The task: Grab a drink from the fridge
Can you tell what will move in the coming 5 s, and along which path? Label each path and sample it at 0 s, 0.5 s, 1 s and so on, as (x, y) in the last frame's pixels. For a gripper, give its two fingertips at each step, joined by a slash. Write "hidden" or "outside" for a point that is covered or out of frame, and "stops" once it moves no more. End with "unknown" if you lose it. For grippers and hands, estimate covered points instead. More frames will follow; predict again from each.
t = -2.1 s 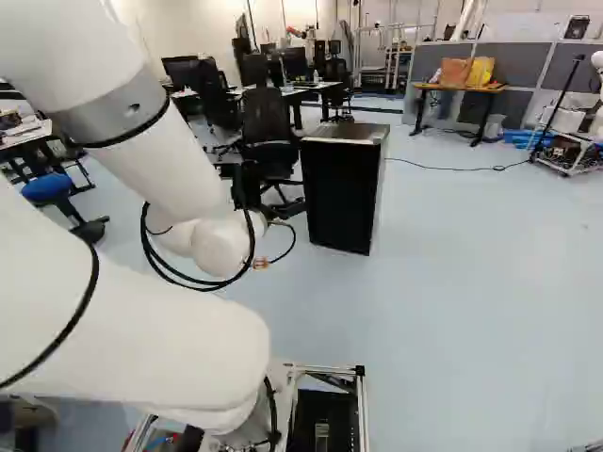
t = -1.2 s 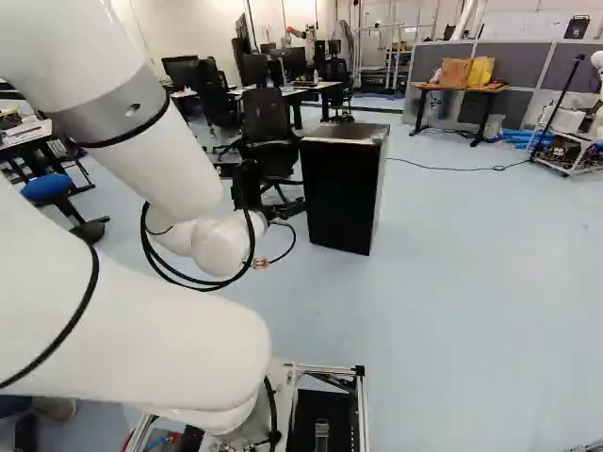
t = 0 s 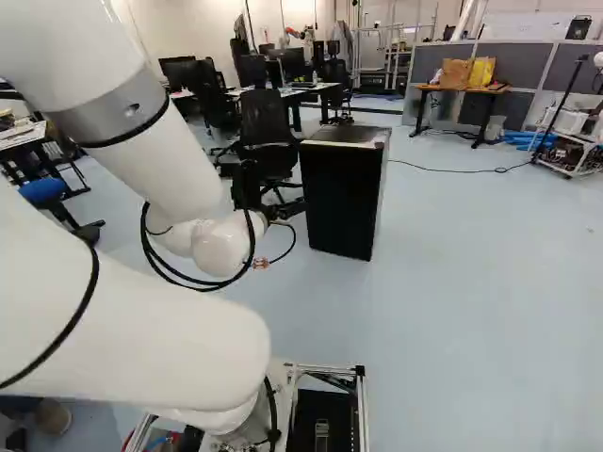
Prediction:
black mini fridge door: (340, 201) (344, 204) (347, 208) (351, 211) (353, 216) (350, 220) (337, 222) (327, 224) (316, 225) stops

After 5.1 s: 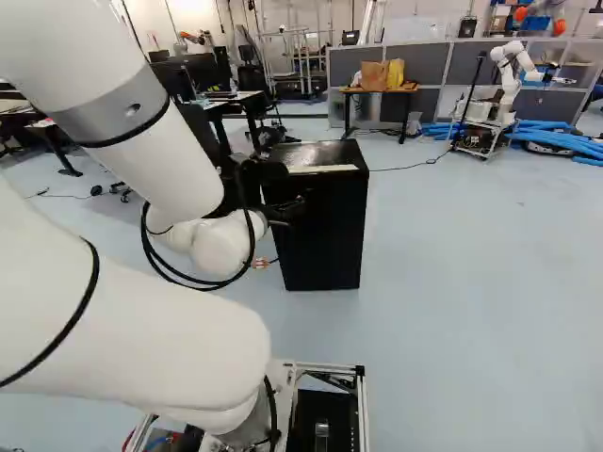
black mini fridge door: (318, 230) (324, 233) (329, 235) (331, 237) stops
black gripper with orange fingertips: (262, 189)/(303, 200) (262, 189)/(303, 200) (262, 189)/(303, 200) (262, 189)/(303, 200) (261, 189)/(303, 200) (259, 189)/(301, 200) (256, 189)/(298, 200) (252, 189)/(295, 198) (250, 190)/(292, 200) (248, 192)/(288, 203) (247, 194)/(285, 203)

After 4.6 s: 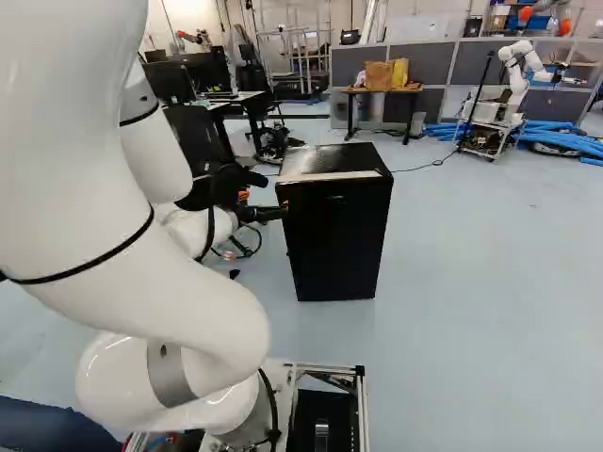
black gripper with orange fingertips: (248, 193)/(287, 203) (247, 194)/(284, 203) (246, 195)/(282, 202) (250, 194)/(282, 202) (256, 195)/(285, 205) (262, 194)/(288, 206) (265, 191)/(289, 204) (269, 189)/(292, 203) (272, 188)/(296, 203) (275, 188)/(299, 203) (278, 187)/(302, 204)

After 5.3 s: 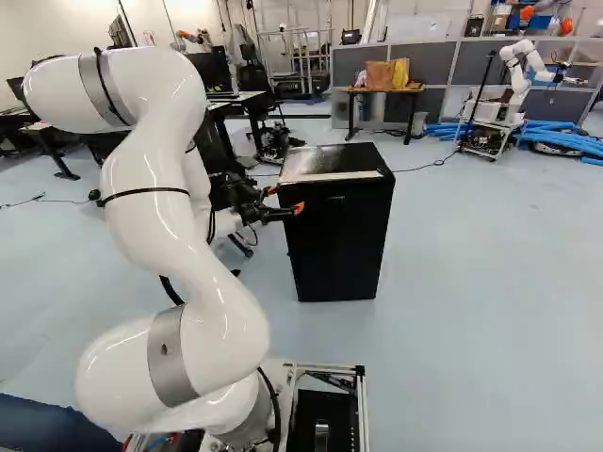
black mini fridge door: (336, 239) (335, 244) (335, 246) (336, 248) (337, 250) (338, 252) (340, 255) (342, 258) (346, 262) (353, 266) (361, 269)
black gripper with orange fingertips: (280, 187)/(304, 204) (280, 193)/(304, 210) (280, 199)/(305, 216) (282, 203)/(307, 220) (284, 206)/(309, 224) (287, 209)/(312, 228) (295, 213)/(316, 236) (304, 218)/(322, 244) (315, 224)/(328, 254) (329, 231)/(334, 266) (343, 237)/(340, 276)

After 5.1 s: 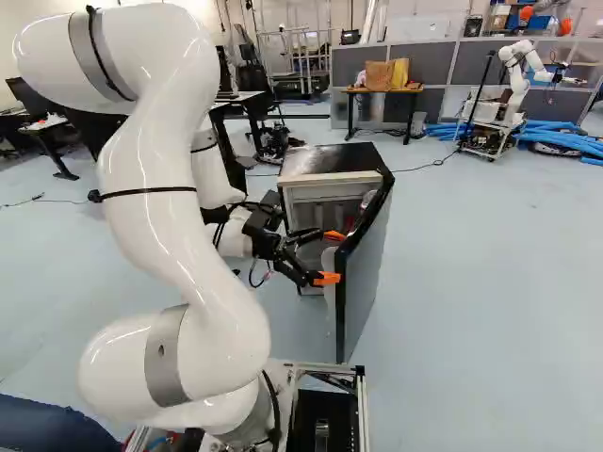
black mini fridge door: (363, 269) (369, 272) (377, 274) (389, 275) (404, 275) (417, 274) (425, 272) stops
black gripper with orange fingertips: (346, 238)/(341, 278) (361, 242)/(350, 282) (378, 242)/(363, 284) (397, 239)/(379, 280) (415, 234)/(396, 275) (430, 230)/(413, 269) (432, 224)/(420, 264) (419, 218)/(418, 258) (398, 211)/(410, 247) (375, 207)/(399, 235) (354, 204)/(385, 227)

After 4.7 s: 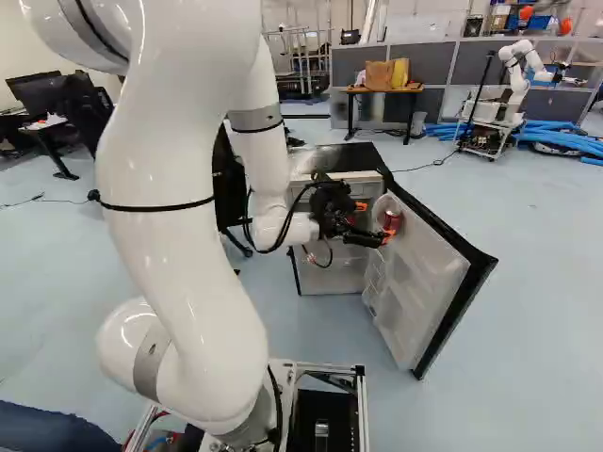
black gripper with orange fingertips: (367, 206)/(394, 232) (345, 202)/(380, 224) (326, 202)/(362, 216) (309, 211)/(348, 221) (307, 221)/(345, 231) (308, 226)/(345, 236) (310, 228)/(346, 238) (315, 230)/(348, 238) (320, 230)/(352, 238) (326, 231)/(356, 238) (330, 231)/(360, 239)

